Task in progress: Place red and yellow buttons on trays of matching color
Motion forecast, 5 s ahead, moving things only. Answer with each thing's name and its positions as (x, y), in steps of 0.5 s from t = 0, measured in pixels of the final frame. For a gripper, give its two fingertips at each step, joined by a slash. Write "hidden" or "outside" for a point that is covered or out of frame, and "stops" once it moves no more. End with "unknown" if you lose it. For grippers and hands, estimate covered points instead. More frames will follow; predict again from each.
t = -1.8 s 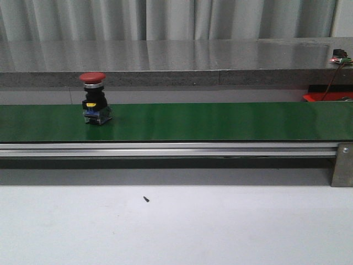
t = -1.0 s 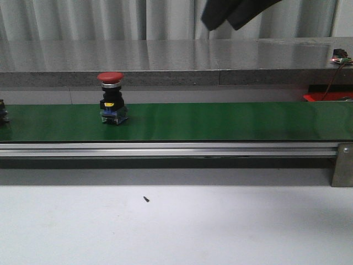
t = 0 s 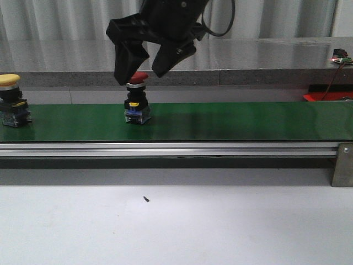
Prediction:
red push button: (137, 98) (144, 95) (162, 75) hidden hidden hidden hidden hidden hidden hidden hidden
yellow push button: (13, 100) (23, 100) (33, 100) (45, 100) (58, 100) (68, 100) (80, 100) (92, 100) (104, 100) (116, 100) (129, 100)
robot's right gripper: (127, 78)/(157, 75) (133, 82)/(152, 79) (142, 59)/(160, 57) outside outside outside outside outside outside outside outside

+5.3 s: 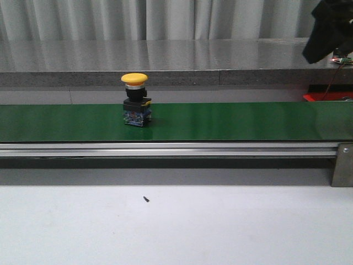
yellow push button: (137, 100) (148, 100) (158, 99) (168, 99) (177, 95) (179, 77) hidden hidden hidden hidden hidden
robot's right gripper: (319, 57)/(345, 53) (244, 72)/(272, 63) (163, 74)/(190, 66) (150, 100)/(177, 92) (157, 102)/(172, 98) (169, 62)/(185, 60) (286, 51)/(305, 50) outside outside stops

